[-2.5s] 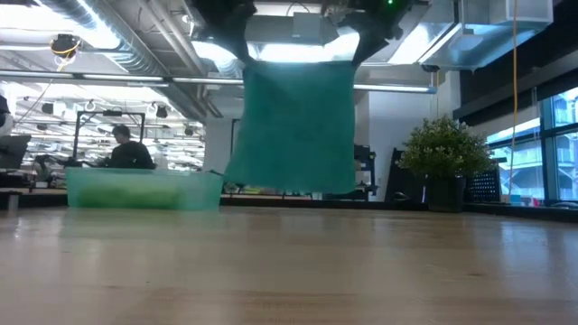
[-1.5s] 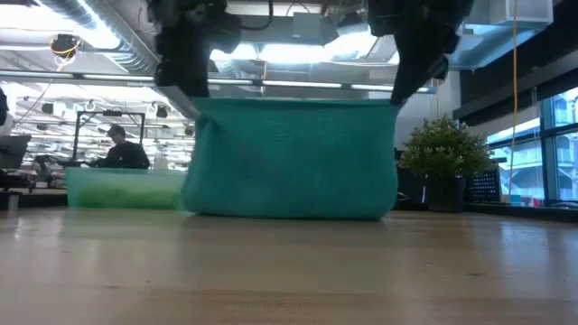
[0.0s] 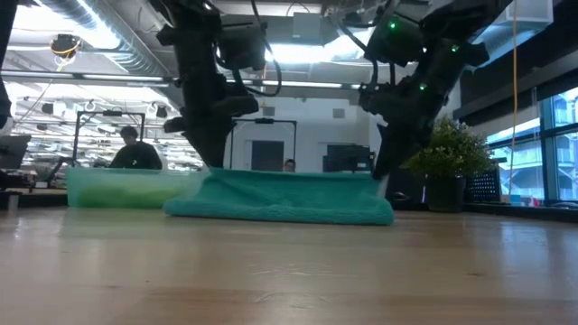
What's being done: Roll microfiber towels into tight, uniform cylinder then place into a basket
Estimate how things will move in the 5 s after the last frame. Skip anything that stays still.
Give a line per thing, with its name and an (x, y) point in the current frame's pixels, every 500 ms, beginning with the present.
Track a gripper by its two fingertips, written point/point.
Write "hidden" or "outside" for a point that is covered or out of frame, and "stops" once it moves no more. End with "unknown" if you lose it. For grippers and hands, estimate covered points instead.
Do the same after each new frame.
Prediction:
teal microfiber towel: (284, 199) (282, 207) (281, 210) (278, 210) (259, 211) (259, 211) (252, 214) (247, 215) stops
robot's left gripper: (215, 172)/(215, 172) (224, 170)/(229, 170) (215, 177)/(220, 175) (182, 213)/(185, 213) (146, 215)/(141, 210) (204, 190)/(205, 189) (171, 220)/(170, 216) (201, 179)/(202, 177) (200, 215)/(201, 215) (213, 187)/(214, 184) (217, 128)/(219, 123)
robot's right gripper: (376, 181)/(376, 181) (374, 181)/(378, 182) (360, 149)/(364, 162) (373, 213)/(377, 221) (352, 218)/(359, 222) (342, 202)/(345, 209) (331, 214)/(335, 218) (318, 181)/(320, 190) (317, 215)/(321, 218) (316, 190)/(315, 194) (329, 189)/(313, 192)

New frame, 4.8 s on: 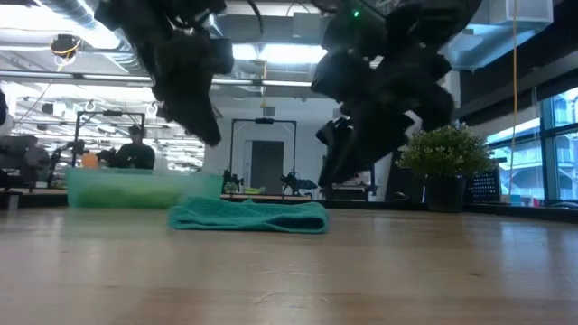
teal microfiber towel: (247, 216) (243, 215) (239, 215) (246, 208) (256, 199) (266, 195) (275, 194) (283, 195) (284, 200) (285, 206) (284, 208)
robot's left gripper: (215, 145)/(217, 141) (215, 126)/(216, 121) (214, 127)/(215, 122) (208, 131)/(209, 126) (205, 132)/(206, 128) (198, 136)/(199, 132) stops
robot's right gripper: (333, 182)/(320, 186) (321, 201)/(305, 200) (317, 238)/(300, 232) (299, 226)/(299, 226) (278, 179)/(278, 179) (284, 164)/(284, 163) (292, 166)/(292, 166) (294, 169)/(296, 169) (292, 147)/(296, 150) (304, 193)/(306, 196) (316, 207)/(318, 216)

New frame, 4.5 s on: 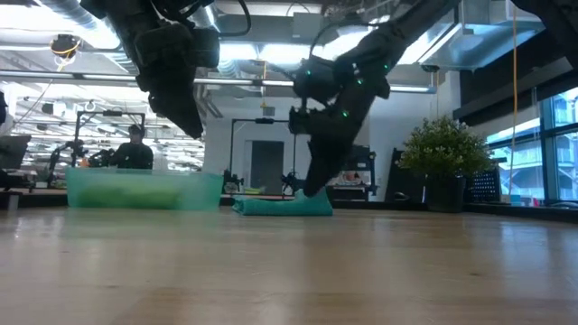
teal microfiber towel: (285, 206) (284, 208) (282, 210) (281, 211) (282, 211) (281, 212) (279, 209) (274, 202) stops
robot's left gripper: (199, 136)/(200, 132) (199, 136)/(200, 132) (199, 136)/(199, 132) (199, 136)/(199, 132) (201, 135)/(201, 131) (201, 134)/(201, 131) (198, 129)/(196, 125) (206, 156)/(201, 155) (204, 174)/(200, 174) stops
robot's right gripper: (304, 193)/(306, 196) (316, 207)/(318, 216) (289, 161)/(291, 177) (305, 194)/(303, 197) (328, 233)/(325, 229) (325, 237)/(325, 237) (305, 198)/(305, 198) (299, 189)/(299, 189) (298, 188)/(299, 188) (299, 188)/(299, 188) (300, 181)/(300, 181)

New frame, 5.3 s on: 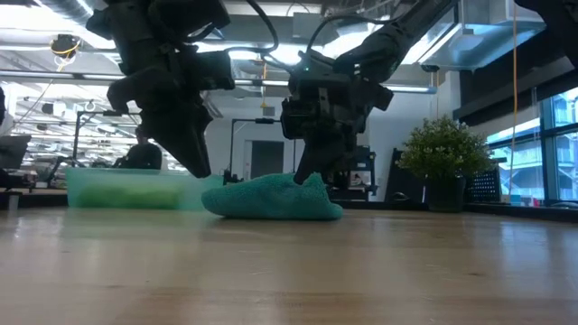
teal microfiber towel: (275, 200) (275, 200) (275, 200) (271, 197) (275, 197) (284, 200) (277, 194) (268, 193) (259, 202) (263, 204) (268, 211)
robot's left gripper: (207, 175)/(203, 175) (222, 179)/(218, 181) (221, 212)/(218, 216) (230, 183)/(230, 183) (246, 161)/(246, 161) (249, 179)/(249, 179) (208, 182)/(208, 182) (193, 184)/(193, 184) (198, 183)/(198, 183) (224, 181)/(224, 181) (218, 222)/(218, 222)
robot's right gripper: (297, 183)/(297, 184) (297, 183)/(297, 183) (297, 184)/(297, 184) (308, 198)/(308, 198) (307, 209)/(307, 209) (306, 210)/(306, 210) (315, 180)/(315, 180) (309, 161)/(309, 161) (305, 209)/(305, 209) (310, 231)/(310, 231) (304, 224)/(307, 229)

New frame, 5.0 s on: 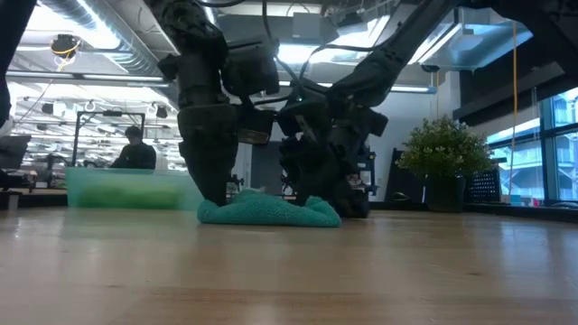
teal microfiber towel: (268, 211) (271, 210) (272, 210) (270, 211) (268, 210) (260, 206) (253, 206) (250, 207) (256, 207) stops
robot's left gripper: (218, 222)/(218, 222) (216, 222)/(216, 222) (216, 223)/(216, 223) (214, 223)/(214, 223) (216, 222)/(216, 220) (203, 173)/(203, 171) (206, 151)/(204, 148) (173, 137)/(170, 134) (137, 143)/(134, 140) (144, 118)/(142, 114) (148, 102)/(147, 98)
robot's right gripper: (304, 224)/(307, 229) (314, 196)/(322, 209) (324, 157)/(328, 168) (309, 205)/(312, 213) (310, 210)/(312, 216) (312, 219)/(314, 225) (303, 210)/(305, 215) (288, 193)/(292, 200) (289, 165)/(291, 172) (299, 179)/(293, 179) (300, 209)/(294, 207)

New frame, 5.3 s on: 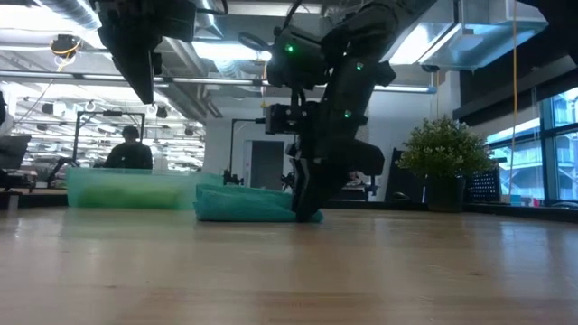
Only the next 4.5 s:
teal microfiber towel: (256, 206) (256, 205) (276, 190) (279, 201) (282, 196) (284, 194) (286, 197) (288, 200) stops
robot's left gripper: (149, 102)/(148, 98) (149, 102)/(148, 98) (150, 102)/(148, 98) (152, 101)/(150, 98) (207, 101)/(205, 97) (238, 166)/(234, 165) (248, 185)/(246, 184) (256, 206)/(254, 206) (258, 214)/(256, 214) (258, 215)/(256, 215)
robot's right gripper: (301, 228)/(296, 224) (307, 235)/(307, 235) (315, 159)/(314, 160) (317, 196)/(317, 196) (312, 176)/(312, 176) (312, 165)/(312, 165) (312, 167)/(312, 167) (313, 174)/(313, 174) (309, 171)/(314, 185) (345, 172)/(352, 184)

